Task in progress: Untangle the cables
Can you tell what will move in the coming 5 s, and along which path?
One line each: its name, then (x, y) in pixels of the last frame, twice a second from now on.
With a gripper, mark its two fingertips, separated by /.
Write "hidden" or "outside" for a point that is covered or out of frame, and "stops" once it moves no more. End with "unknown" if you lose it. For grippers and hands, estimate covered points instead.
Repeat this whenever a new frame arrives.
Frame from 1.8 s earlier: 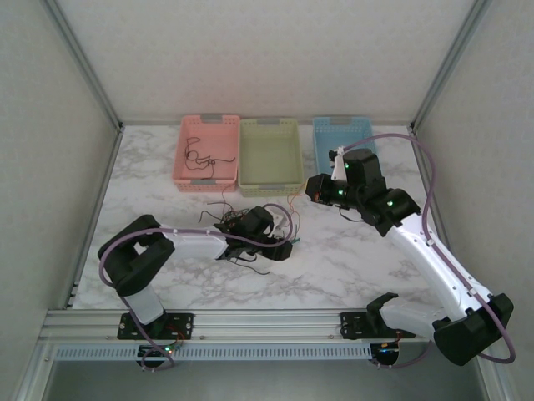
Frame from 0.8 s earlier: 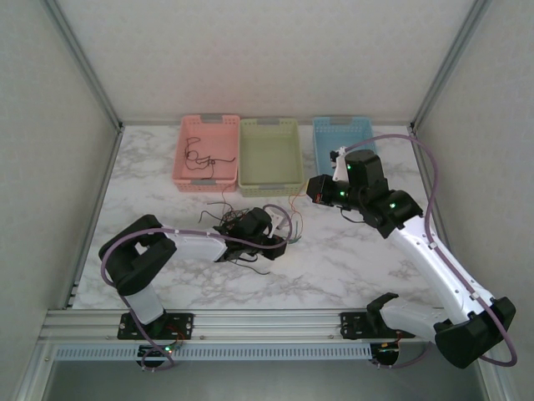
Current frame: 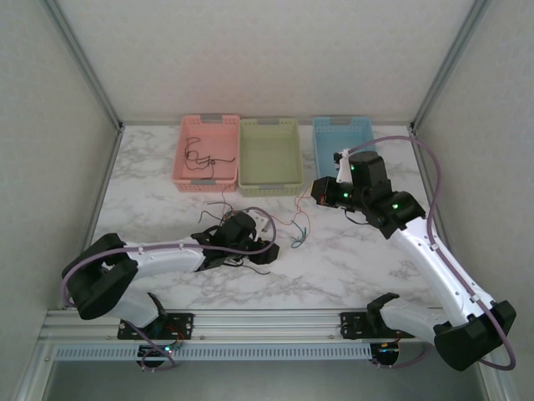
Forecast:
short green cable: (299, 236) (299, 236) (299, 236) (286, 235) (257, 230) (239, 221) hidden (270, 168) stops
thin red cable: (292, 216) (292, 216) (292, 216) (291, 215) (293, 211) (299, 212) (299, 228) stops
robot's left gripper: (263, 241)/(277, 247) (280, 241)/(295, 247) (291, 241)/(297, 244) (288, 244)/(288, 244) (250, 241)/(250, 241) (233, 195)/(233, 195) (264, 147)/(264, 147) (260, 154)/(279, 153) (217, 166)/(240, 165) (178, 217)/(204, 209) (194, 215)/(210, 210)
robot's right gripper: (311, 188)/(311, 188) (310, 188)/(310, 188) (310, 188)/(310, 188) (312, 188)/(312, 188) (346, 162)/(346, 162) (332, 193)/(333, 193) (325, 207)/(325, 207) (324, 208)/(324, 208) (323, 208)/(323, 208) stops

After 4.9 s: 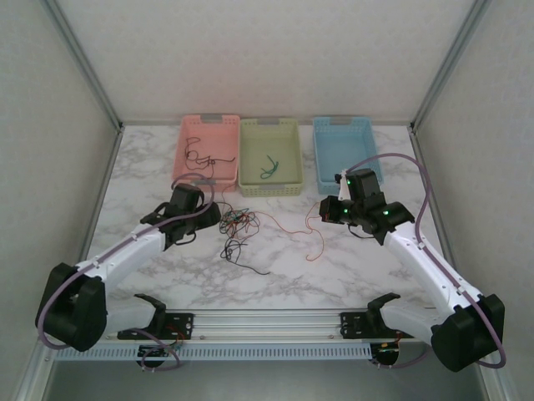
thin red cable: (300, 230) (295, 226) (289, 209) (300, 190) (348, 185) (345, 161) (352, 124) (346, 135) (341, 147) (339, 155) (341, 158)
thin red cable: (237, 216) (237, 216) (216, 207) (179, 201) (174, 211) (198, 221) (210, 225) (213, 226) (215, 226) (222, 225) (234, 223)
long green cable: (239, 221) (238, 219) (213, 207) (177, 202) (170, 214) (193, 224) (203, 228) (205, 229) (207, 229) (213, 228) (225, 224)
long black cable: (231, 220) (231, 220) (207, 210) (171, 205) (166, 216) (187, 225) (196, 229) (198, 229) (200, 230) (206, 228) (218, 223)
long black cable: (241, 240) (242, 238) (228, 226) (198, 217) (183, 231) (209, 236) (218, 239) (220, 240) (222, 241) (228, 240) (240, 237)
short coiled black cable: (233, 250) (234, 248) (224, 243) (199, 228) (173, 245) (197, 246) (198, 247) (200, 249) (203, 250) (211, 252) (228, 252)
robot's left gripper: (191, 216)/(211, 210) (202, 211)/(203, 211) (181, 198)/(181, 198) (138, 195)/(139, 195) (130, 198)/(131, 198) (159, 206)/(159, 206) (171, 210)/(171, 210) (172, 211)/(172, 211) (172, 211)/(173, 211) (176, 211)/(176, 211) (188, 205)/(188, 205)
robot's right gripper: (320, 208)/(320, 208) (321, 208)/(321, 208) (324, 191)/(324, 191) (376, 171)/(376, 171) (386, 169)/(386, 169) (373, 130)/(373, 130) (371, 68)/(372, 68) (368, 70)/(368, 70) (368, 88)/(368, 88) (341, 116)/(359, 121) (309, 141)/(322, 142)

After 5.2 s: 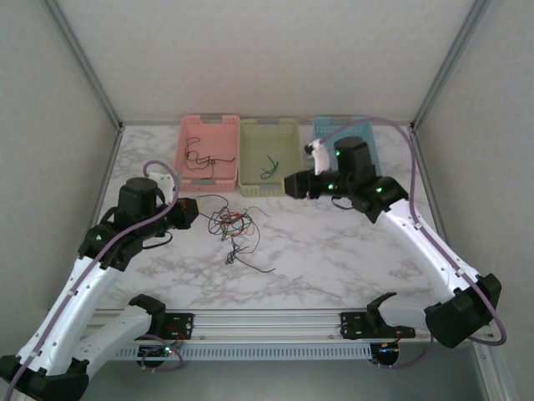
thin red cable: (239, 221) (241, 222) (241, 223) (240, 223) (238, 222) (242, 209) (263, 191) (285, 180) (298, 181) (311, 181) (300, 191)
long green cable: (230, 222) (233, 222) (232, 222) (231, 222) (229, 223) (217, 222) (210, 224) (206, 229) stops
long black cable: (223, 221) (227, 222) (226, 222) (225, 222) (223, 223) (211, 224) (203, 227) (200, 230) stops
long black cable: (244, 236) (247, 238) (247, 239) (247, 239) (247, 238) (230, 243) (221, 248) (218, 250) stops
short coiled black cable: (235, 252) (241, 254) (239, 255) (242, 255) (245, 254) (246, 261) (245, 266) stops
robot's left gripper: (193, 203)/(193, 203) (199, 202)/(199, 202) (200, 201)/(200, 201) (199, 201)/(200, 201) (197, 201)/(198, 201) (177, 206)/(177, 206) (174, 209)/(175, 209) (170, 212)/(171, 212) stops
robot's right gripper: (282, 183)/(292, 179) (257, 224)/(264, 212) (236, 226)/(241, 210) (238, 223)/(240, 218) (239, 216)/(239, 216) (286, 173)/(286, 173) (334, 148)/(334, 148) (381, 127)/(382, 127) (413, 129)/(413, 129) (442, 134)/(443, 134) (392, 141)/(392, 141)

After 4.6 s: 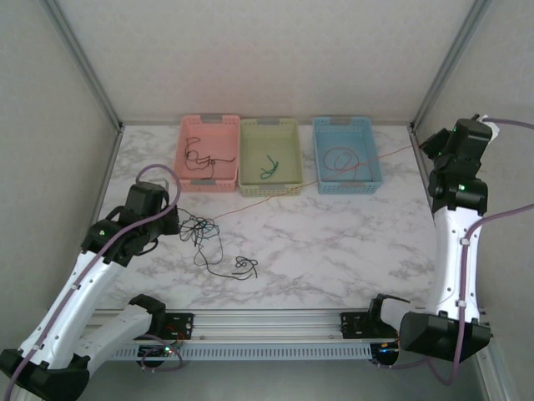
thin red cable: (314, 181) (297, 193) (279, 223) (288, 231) (289, 229) (290, 226) (295, 220) (315, 200) (327, 195) (325, 208) (322, 211)
long green cable: (201, 228) (206, 228) (210, 228) (212, 228) (219, 224) (227, 220) (232, 218) (226, 226) (223, 231) stops
long black cable: (195, 229) (199, 230) (204, 230) (204, 230) (209, 226) (215, 223) (218, 221) (212, 225) stops
long black cable: (214, 250) (217, 251) (219, 251) (219, 251) (223, 248) (227, 245) (229, 243) (225, 245) stops
robot's left gripper: (164, 212)/(165, 212) (171, 212)/(172, 212) (177, 210)/(177, 210) stops
robot's right gripper: (445, 136)/(445, 136) (367, 151)/(367, 151) (321, 222)/(323, 223) (278, 214)/(294, 208) (228, 229)/(238, 215) (231, 229)/(231, 229) (281, 172)/(281, 172) (350, 140)/(350, 140) (361, 125)/(361, 125) (347, 214)/(347, 214) (335, 221)/(348, 227)

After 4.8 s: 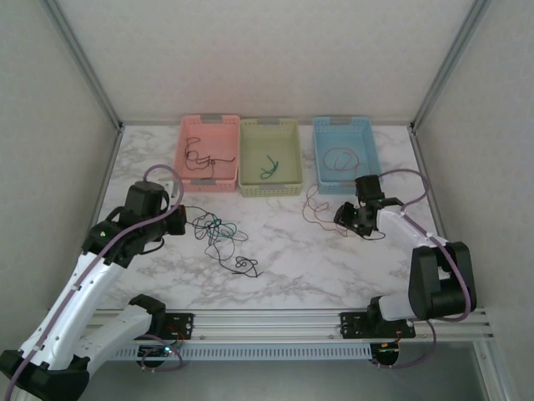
thin red cable: (322, 211) (321, 211) (320, 211) (321, 211) (331, 190) (344, 160) (343, 154) (345, 158) stops
robot's right gripper: (338, 219)/(349, 225) (332, 213)/(344, 220) (331, 214)/(341, 218) (338, 214)/(338, 214) (350, 167)/(351, 167) (373, 110)/(373, 111) (372, 99)/(372, 100) (347, 123)/(363, 127) (303, 148)/(318, 149) (248, 238)/(256, 231) (229, 245)/(236, 234)

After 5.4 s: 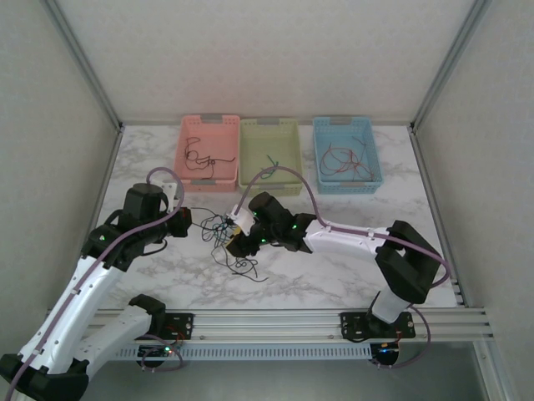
long green cable: (231, 232) (227, 231) (245, 219) (282, 196) (310, 200) (324, 196) (335, 180) (317, 161) (298, 141) (287, 147) (280, 170)
long black cable: (215, 229) (214, 228) (213, 225) (219, 220) (217, 218) (204, 212) (189, 220) (194, 225) (200, 229) stops
long black cable: (229, 249) (225, 251) (217, 249) (241, 242) (240, 246) stops
robot's left gripper: (184, 213)/(185, 213) (179, 211)/(179, 211) (171, 211)/(171, 211) (165, 209)/(165, 209) (161, 209)/(161, 209) (146, 209)/(147, 209) (139, 211)/(139, 211) (143, 213)/(144, 212) (150, 213)/(151, 213) stops
robot's right gripper: (225, 248)/(230, 239) (235, 240)/(235, 240) (278, 219)/(278, 219) (321, 201)/(321, 201) (330, 208)/(330, 208) (345, 208)/(345, 208) (368, 209)/(368, 209) (368, 201)/(368, 201) (326, 167)/(326, 167) (294, 144)/(294, 144) (265, 147)/(280, 152)

